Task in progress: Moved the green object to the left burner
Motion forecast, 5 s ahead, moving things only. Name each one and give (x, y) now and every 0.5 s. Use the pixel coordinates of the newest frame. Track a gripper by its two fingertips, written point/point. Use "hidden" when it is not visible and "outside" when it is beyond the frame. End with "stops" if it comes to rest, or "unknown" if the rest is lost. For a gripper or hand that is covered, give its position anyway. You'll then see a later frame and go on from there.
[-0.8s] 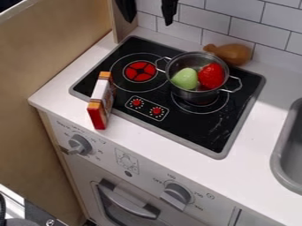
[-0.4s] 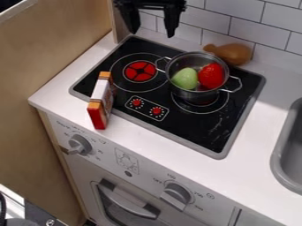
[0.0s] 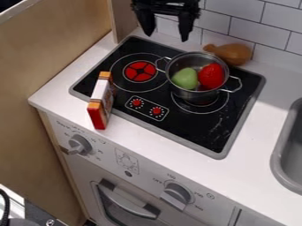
green toy pear: (185, 79) (185, 79) (186, 79) (186, 78) (186, 78) (186, 79) (186, 81) (186, 83) (190, 72) (193, 57) (172, 43)
red toy strawberry: (211, 76) (211, 76) (211, 76) (212, 76) (212, 77) (212, 76) (209, 73) (207, 72) (210, 72) (212, 71) (212, 69)
black robot gripper: (149, 36)/(184, 42) (161, 52)/(192, 59) (171, 64)/(200, 73) (177, 71)/(207, 81) (180, 72)/(208, 83) (177, 75)/(204, 87) (174, 80)/(201, 92) (175, 84)/(197, 93) (180, 75)/(202, 83) (182, 62)/(205, 69) (163, 47)/(185, 56)

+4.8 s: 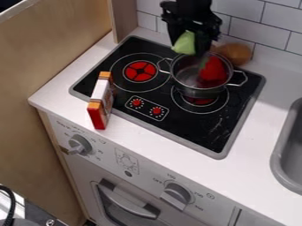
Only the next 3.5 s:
green toy pear: (186, 43) (151, 41) (130, 45) (129, 57) (131, 62) (133, 63) (132, 61) (131, 59)
black robot gripper: (176, 48)/(199, 57) (142, 46)/(163, 54) (122, 49)/(142, 58) (122, 59)/(142, 71) (123, 61)/(145, 72) (123, 59)/(148, 72) (130, 47)/(157, 59) (138, 35)/(166, 47)

